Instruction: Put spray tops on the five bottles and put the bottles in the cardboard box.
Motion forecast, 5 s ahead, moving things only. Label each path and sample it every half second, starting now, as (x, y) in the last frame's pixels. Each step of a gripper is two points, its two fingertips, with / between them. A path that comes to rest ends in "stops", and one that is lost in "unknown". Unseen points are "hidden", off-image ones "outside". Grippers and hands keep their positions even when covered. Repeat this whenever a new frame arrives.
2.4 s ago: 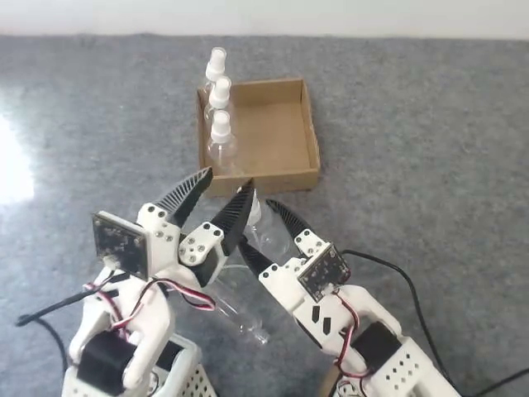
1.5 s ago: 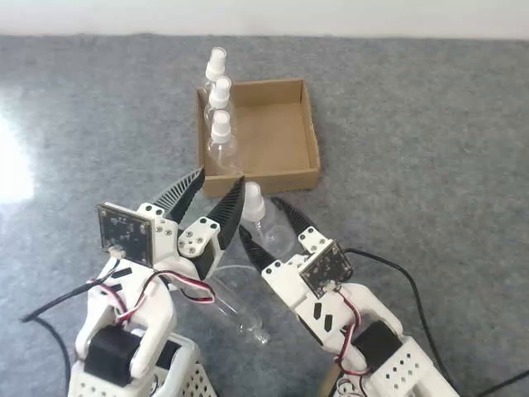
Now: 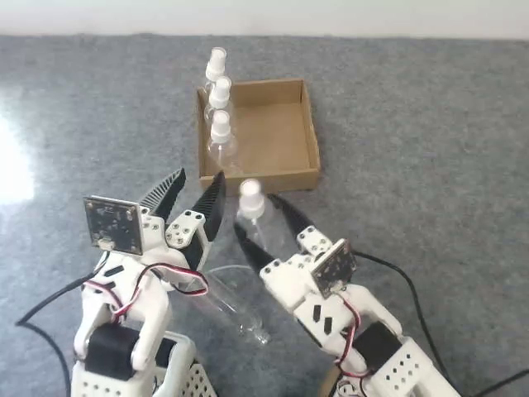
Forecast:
clear bottle with white spray top: (258, 217) (253, 220) (249, 224) (248, 226) (252, 226) (266, 219) (267, 219) (275, 217) (284, 213) (297, 197) (289, 162)
left gripper: (184, 168)/(222, 170) (200, 171)/(234, 176) (217, 175)/(247, 182) (219, 176)/(246, 183) (200, 172)/(228, 176) (135, 164)/(167, 161) (111, 185)/(139, 179) (117, 193)/(146, 186) (122, 198)/(152, 191) stops
right gripper: (234, 222)/(268, 194) (231, 229)/(263, 197) (228, 237)/(258, 201) (226, 239)/(255, 203) (226, 232)/(257, 203) (240, 223)/(272, 197) (241, 222)/(274, 196) (249, 221)/(282, 196) (258, 216)/(292, 193) (268, 198)/(308, 175) (263, 166)/(303, 148)

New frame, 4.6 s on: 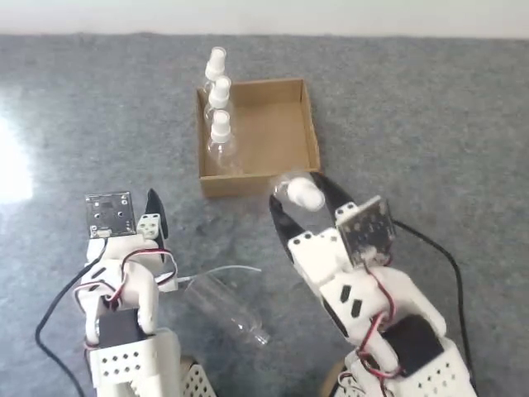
clear bottle with white spray top: (299, 194) (287, 154) (278, 122) (275, 99) (279, 92) (279, 88) (279, 88) hidden hidden hidden hidden
right gripper: (270, 194)/(311, 172) (261, 159)/(301, 142) (256, 132)/(295, 119) (257, 115)/(294, 103) (263, 107)/(297, 97) (261, 103)/(297, 95) (262, 104)/(297, 97) (261, 107)/(297, 100) (261, 111)/(296, 104) (260, 113)/(297, 106) (260, 116)/(299, 108)

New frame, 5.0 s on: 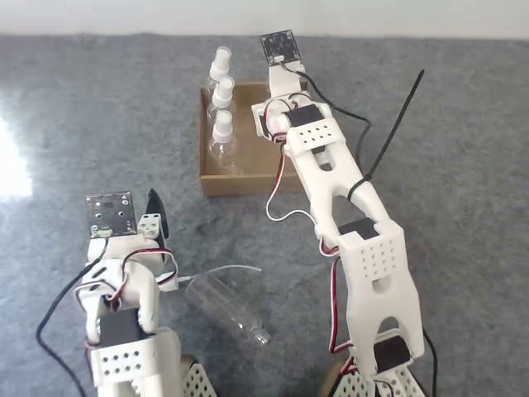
left gripper: (122, 196)/(151, 188) (122, 196)/(151, 188) (120, 197)/(149, 188) (110, 199)/(139, 190) (100, 200)/(129, 190) (90, 202)/(118, 191) (75, 205)/(101, 192) (55, 210)/(80, 194) (48, 214)/(71, 198) stops
right gripper: (260, 116)/(299, 108) (264, 116)/(303, 107) (262, 122)/(301, 110) (260, 134)/(299, 120) (245, 168)/(281, 146) (233, 203)/(266, 174) (229, 248)/(259, 218) (205, 295)/(229, 262) (207, 306)/(231, 272) (207, 314)/(231, 282) (208, 308)/(234, 286)

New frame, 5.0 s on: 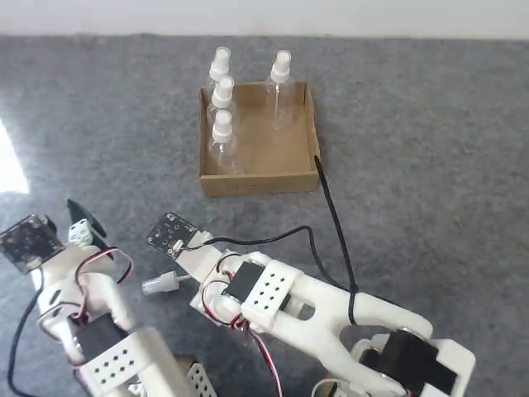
clear uncapped bottle: hidden (236, 299) (250, 274) (274, 250) (330, 233) (366, 224) (369, 225) (371, 229) (373, 233) (376, 238) (376, 239)
right gripper: (208, 308)/(234, 286) (216, 297)/(246, 279) (233, 254)/(266, 246) (265, 215)/(299, 221) (338, 195)/(364, 218) (380, 190)/(400, 219) (382, 200)/(400, 227) (382, 208)/(407, 228) (382, 215)/(415, 228) (382, 222)/(423, 227) (379, 244)/(412, 221)

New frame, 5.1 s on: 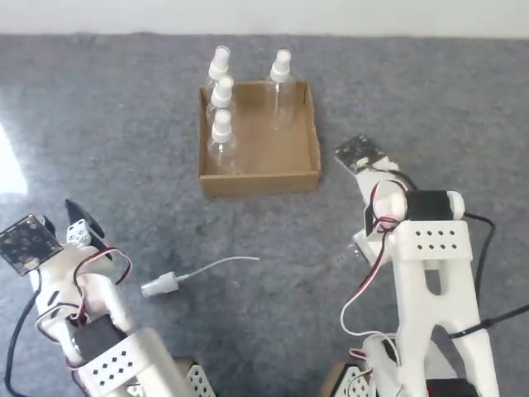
right gripper: (378, 250)/(409, 220) (379, 257)/(402, 222) (374, 265)/(377, 222) (364, 269)/(364, 227) (357, 272)/(360, 230) (352, 272)/(360, 230) (349, 272)/(360, 231) (347, 272)/(360, 231) (348, 271)/(361, 232) (351, 268)/(362, 232) (353, 267)/(363, 233)

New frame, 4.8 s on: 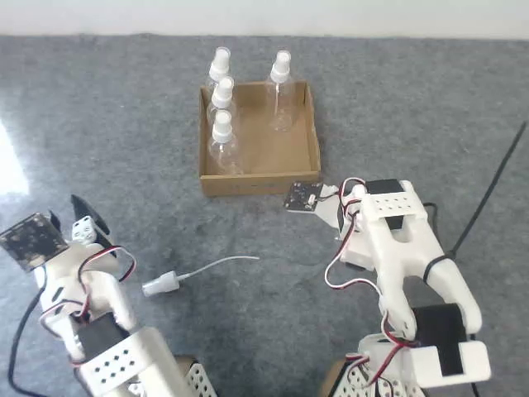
left gripper: (49, 210)/(71, 194) (49, 210)/(71, 194) (49, 210)/(71, 194) (49, 210)/(71, 194) (49, 210)/(71, 194) (76, 209)/(102, 198) (103, 209)/(132, 201) (135, 210)/(168, 208) (140, 217)/(173, 218) (152, 243)/(184, 263) (146, 252)/(172, 277)
right gripper: (353, 266)/(363, 232) (354, 267)/(363, 233) (348, 263)/(364, 232) (321, 251)/(346, 227) (302, 238)/(331, 218) (308, 227)/(340, 210) (315, 215)/(349, 202) (320, 206)/(356, 195) stops

